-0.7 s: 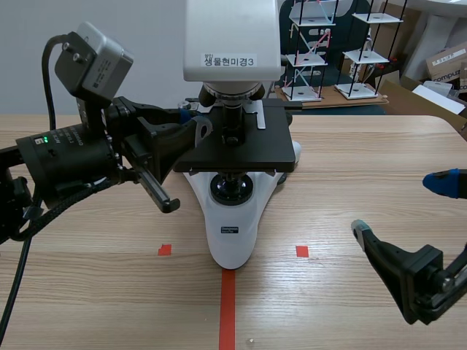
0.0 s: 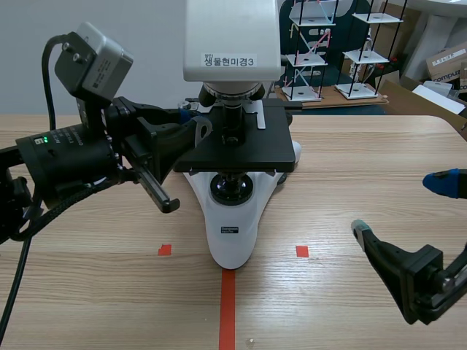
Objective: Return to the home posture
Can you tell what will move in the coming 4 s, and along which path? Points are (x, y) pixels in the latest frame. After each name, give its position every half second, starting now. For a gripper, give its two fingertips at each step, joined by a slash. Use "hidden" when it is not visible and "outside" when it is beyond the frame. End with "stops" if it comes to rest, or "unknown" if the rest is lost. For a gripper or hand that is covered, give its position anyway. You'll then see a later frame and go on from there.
robot's left gripper: (204, 123)/(204, 123) (152, 132)/(152, 132) (52, 177)/(82, 197) (8, 202)/(69, 245) stops

